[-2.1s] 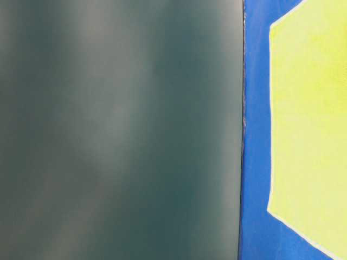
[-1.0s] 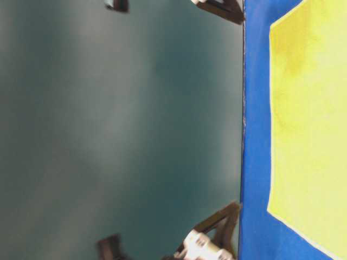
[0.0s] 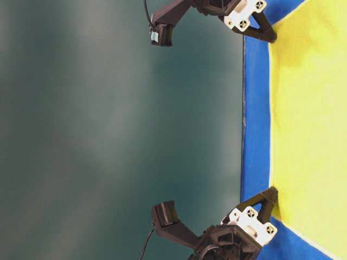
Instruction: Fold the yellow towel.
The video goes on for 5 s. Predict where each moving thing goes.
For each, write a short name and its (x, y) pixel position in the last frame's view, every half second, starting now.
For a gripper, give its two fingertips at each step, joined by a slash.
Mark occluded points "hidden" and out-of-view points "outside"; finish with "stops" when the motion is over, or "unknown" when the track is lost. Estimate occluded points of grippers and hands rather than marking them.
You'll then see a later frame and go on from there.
yellow towel: (311, 122) (300, 123) (301, 122) (306, 119) (323, 121) (327, 131) (327, 131) (327, 131) (328, 131) (326, 131) (313, 133)
left gripper: (277, 189)/(274, 187) (251, 192)/(248, 190) (261, 209)/(257, 206) (280, 231)/(277, 227) (327, 253)/(324, 248) (346, 257)/(342, 254) (329, 257)/(322, 255) (297, 248)/(284, 242) (327, 239)/(311, 234) (322, 237)/(307, 234) (289, 237)/(281, 234)
right gripper: (274, 42)/(276, 38) (252, 41)/(254, 37) (250, 27)/(253, 23) (255, 9)/(259, 6) (281, 0)/(284, 0) outside outside (264, 10)/(274, 5) (318, 8)/(323, 4) (318, 6)/(322, 3) (292, 5)/(295, 2)

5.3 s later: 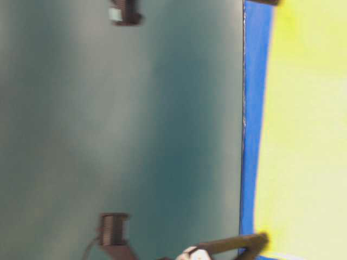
yellow towel: (305, 134) (274, 130) (258, 116) (260, 39) (265, 34) (245, 10) (285, 50) (308, 75) (308, 81) (314, 96) (314, 99)
left gripper: (267, 238)/(265, 235) (224, 242)/(220, 236) (216, 191)/(210, 185) (224, 20)/(214, 15) (222, 0)/(210, 0) outside outside (346, 105)/(346, 99) (346, 137)/(346, 115) (346, 184)/(346, 138) outside
right gripper: (275, 5)/(279, 2) outside (188, 21)/(191, 17) (174, 65)/(177, 60) (177, 67)/(181, 62) outside outside (230, 114)/(233, 109) (230, 115)/(233, 110) (223, 97)/(227, 93) (166, 33)/(172, 30)

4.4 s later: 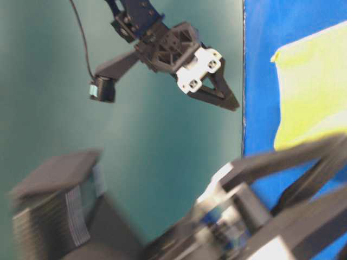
yellow towel: (314, 95) (314, 99) (314, 101) (314, 101) (314, 101) (314, 101) (314, 101) (314, 102) (314, 103) (305, 105) (293, 108)
left gripper: (346, 184)/(346, 138) outside outside outside outside (216, 187)/(211, 183) (260, 159)/(256, 156) (287, 140)/(283, 138) (287, 140)/(284, 138) (263, 141)/(260, 139) (235, 141)/(232, 139)
right gripper: (234, 110)/(239, 106) (178, 46)/(183, 43) (145, 9)/(150, 6) outside outside (229, 46)/(234, 42) (260, 56)/(264, 51) (283, 70)/(286, 62) (285, 73)/(288, 66) (265, 71)/(268, 66) (240, 70)/(243, 66)

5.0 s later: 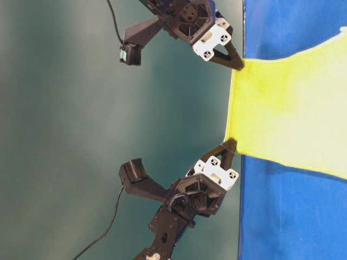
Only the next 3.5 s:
yellow towel: (293, 108) (283, 106) (297, 105) (311, 105) (320, 105) stops
left gripper: (236, 141)/(233, 139) (220, 143)/(216, 140) (268, 153)/(263, 149) (316, 163)/(310, 159) (346, 179)/(335, 174) (346, 198)/(341, 183) (244, 241)/(235, 221) outside
right gripper: (241, 70)/(244, 66) (215, 66)/(218, 62) (255, 58)/(259, 53) (296, 50)/(300, 44) (328, 45)/(333, 38) (344, 44)/(345, 34) (234, 33)/(243, 24) outside

